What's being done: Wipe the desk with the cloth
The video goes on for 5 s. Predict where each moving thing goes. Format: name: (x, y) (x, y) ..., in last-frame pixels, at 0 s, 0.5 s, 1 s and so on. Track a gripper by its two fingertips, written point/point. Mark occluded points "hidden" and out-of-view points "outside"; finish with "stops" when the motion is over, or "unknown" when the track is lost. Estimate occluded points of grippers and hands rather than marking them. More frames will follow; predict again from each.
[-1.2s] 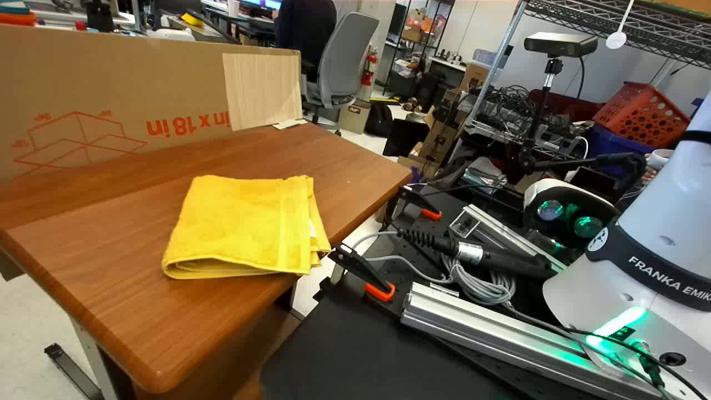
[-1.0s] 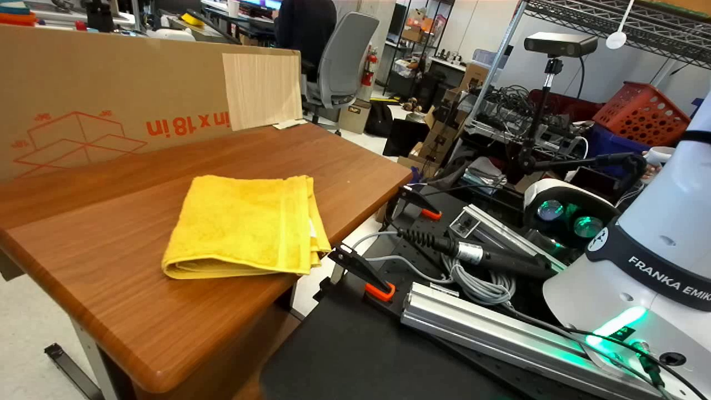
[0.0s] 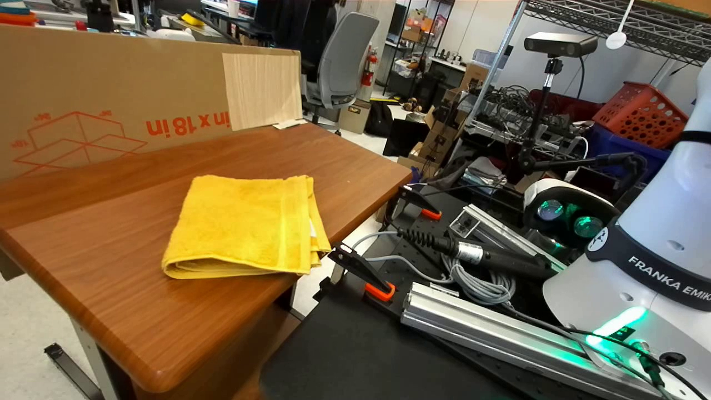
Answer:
yellow cloth: (247, 226) (247, 226) (247, 226) (248, 224) (269, 206) (290, 187) (314, 171) (341, 162) (332, 164) (276, 182) (220, 200)
robot gripper: outside (291, 161)/(319, 134) (299, 184)/(323, 153) (277, 227)/(304, 193) (283, 214)/(310, 187) (289, 201)/(317, 180) (304, 188)/(332, 174) (328, 173)/(356, 166) (316, 173)/(348, 166) (257, 196)/(300, 181) (199, 219)/(252, 196)

